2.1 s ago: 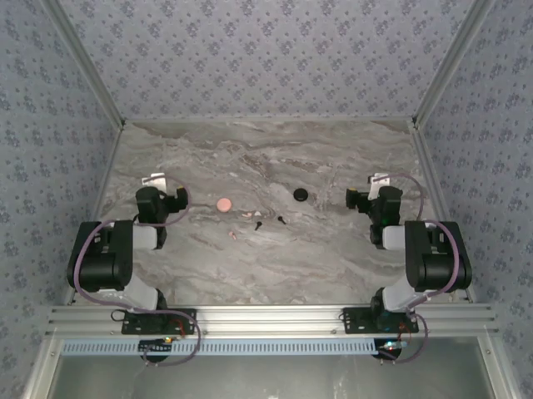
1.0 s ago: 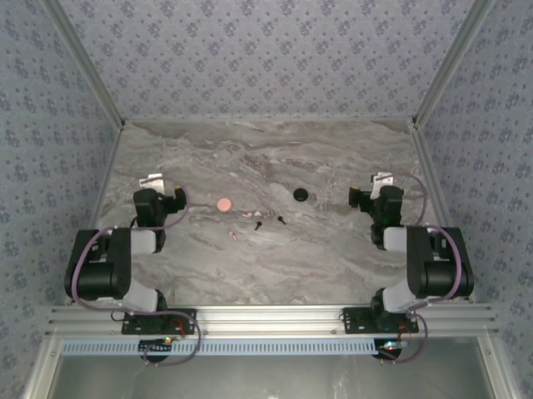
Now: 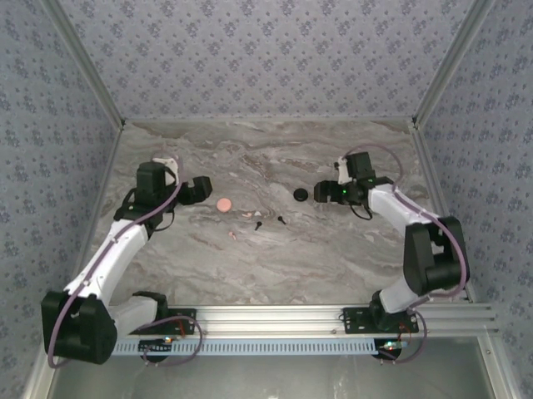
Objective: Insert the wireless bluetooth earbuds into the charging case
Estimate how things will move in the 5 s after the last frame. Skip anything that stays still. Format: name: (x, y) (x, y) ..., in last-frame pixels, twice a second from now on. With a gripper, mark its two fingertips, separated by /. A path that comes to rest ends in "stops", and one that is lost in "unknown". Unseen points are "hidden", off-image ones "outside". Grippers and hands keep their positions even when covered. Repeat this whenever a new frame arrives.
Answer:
robot's left gripper: (181, 187)/(207, 182) (200, 195)/(226, 193) (204, 197)/(229, 196) (210, 199)/(234, 197) (242, 189)/(260, 186) (270, 195)/(282, 191) (278, 196)/(288, 192) (283, 200)/(291, 197) (286, 199)/(293, 195) (289, 197)/(295, 193) (290, 196)/(293, 194)
robot's right gripper: (318, 194)/(341, 196) (314, 201)/(318, 201) (308, 191)/(312, 192) (298, 187)/(302, 187) (300, 183)/(307, 183) (304, 190)/(310, 192) (300, 193)/(305, 195) (298, 193)/(302, 194) (297, 192)/(301, 194) (298, 192)/(301, 194) (299, 194)/(305, 196)

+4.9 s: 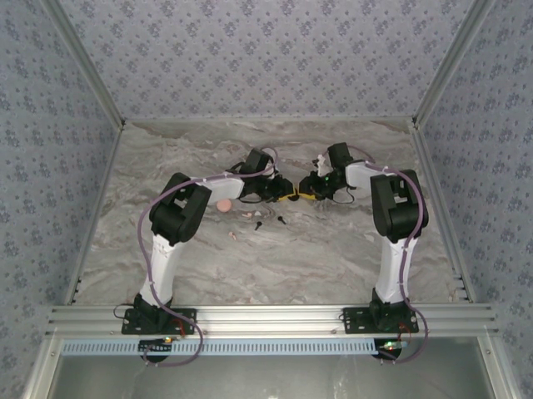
round black charging case: (293, 195) (281, 180) (273, 174) (272, 177) (273, 180) (272, 178) (272, 175) (272, 176) (273, 176) (272, 178) (269, 187)
robot's left gripper: (290, 196)/(294, 194) (275, 182)/(278, 180) (272, 173)/(273, 174) (271, 177)/(272, 179) (272, 180)/(273, 181) (271, 179)/(273, 182) (270, 180)/(273, 183) (271, 178)/(274, 181) (273, 178)/(275, 180) (272, 180)/(273, 181) (268, 188)/(269, 191)
robot's right gripper: (298, 192)/(302, 195) (303, 174)/(311, 176) (289, 173)/(295, 171) (280, 178)/(284, 175) (276, 180)/(279, 177) (277, 178)/(278, 176) (276, 175)/(278, 174) (276, 176)/(278, 174) (276, 176)/(278, 175) (279, 175)/(284, 171) (280, 188)/(287, 181)

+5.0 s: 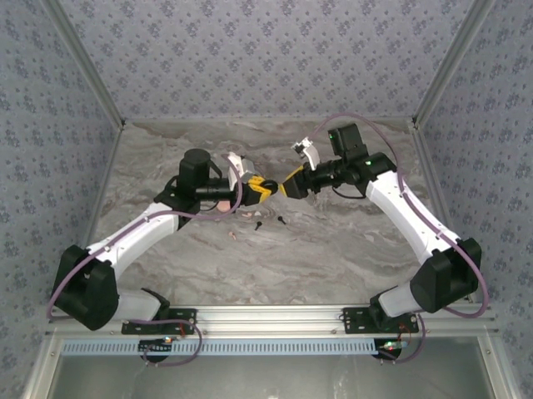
round black charging case: (269, 187) (269, 191) (271, 187) (271, 187) (271, 184) (271, 181) (273, 183) (270, 182) (262, 182) (254, 185) (249, 189)
robot's left gripper: (268, 188)/(269, 191) (269, 192)/(269, 195) (272, 189)/(272, 192) (272, 190)/(272, 193) (273, 183)/(275, 191) (275, 183)/(275, 187) (274, 186)/(275, 190) (274, 188)/(275, 192) (261, 186)/(263, 189) (255, 191)/(257, 194) (250, 194)/(253, 198)
robot's right gripper: (280, 189)/(287, 181) (276, 194)/(282, 185) (275, 192)/(279, 185) (275, 191)/(277, 187) (276, 186)/(278, 183) (276, 183)/(278, 179) (277, 182)/(283, 175) (280, 177)/(290, 168) (294, 178)/(304, 173) (284, 206)/(292, 203) (279, 219)/(288, 214)

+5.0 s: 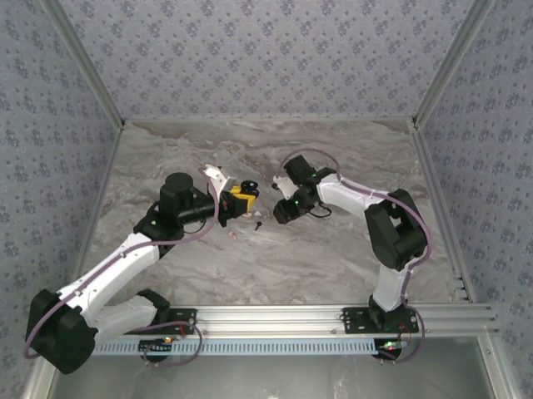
robot's right gripper: (279, 219)/(288, 214) (279, 225)/(287, 220) (282, 224)/(287, 222) (285, 217)/(288, 216) (285, 215)/(293, 213) (283, 207)/(293, 204) (284, 209)/(294, 207) stops

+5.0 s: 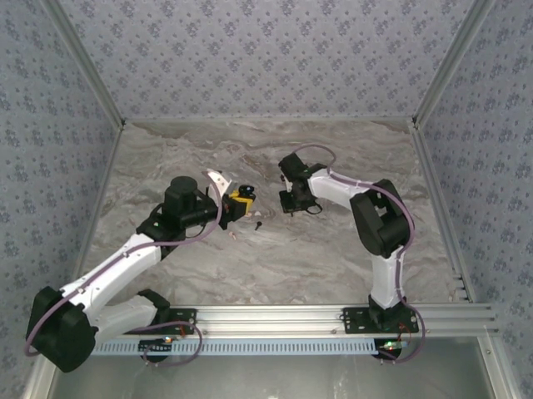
round black charging case: (247, 194) (247, 196) (251, 194) (257, 191) (262, 188) (266, 181) (265, 179) (265, 179) (264, 179) (263, 179) (253, 181)
black earbud: (291, 213) (290, 198) (281, 180) (275, 178) (269, 176) (267, 179) (266, 178) hidden hidden hidden hidden
robot's left gripper: (247, 198)/(250, 201) (248, 201)/(251, 203) (252, 198)/(255, 200) (257, 197)/(260, 199) (264, 192)/(267, 195) (269, 184)/(271, 187) (268, 182)/(271, 185) (268, 181)/(271, 184) (268, 181)/(271, 184) (267, 182)/(270, 184) (252, 185)/(256, 188)
robot's right gripper: (288, 208)/(293, 208) (287, 192)/(291, 192) (280, 174)/(284, 174) (277, 168)/(281, 167) (268, 167)/(272, 166) (265, 169)/(269, 168) (265, 170)/(269, 168) (266, 171)/(270, 169) (266, 172)/(271, 170) (265, 177)/(275, 173) (285, 175)/(301, 171)

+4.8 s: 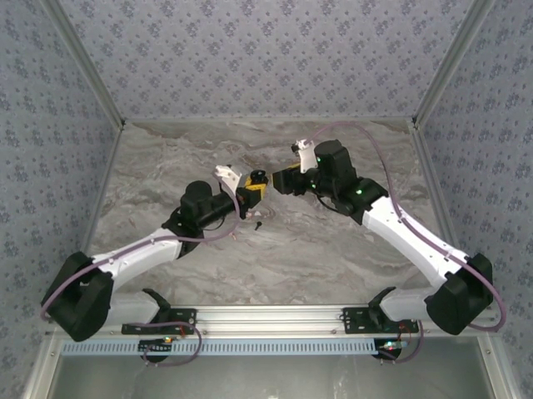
round black charging case: (259, 179) (244, 185) (238, 187) stops
black earbud: (258, 225) (258, 225) (258, 225) (258, 226) (258, 226) (260, 226) (265, 224) (286, 217) (295, 214) stops
robot's left gripper: (260, 183)/(263, 186) (244, 189)/(248, 193) (237, 192)/(241, 195) stops
robot's right gripper: (274, 176)/(288, 171) (286, 188)/(301, 185) (262, 212)/(274, 211) (253, 218)/(263, 217) (256, 223)/(265, 222) (260, 223)/(266, 223) (263, 222)/(267, 222) (290, 210)/(294, 210) (291, 211)/(299, 209) stops

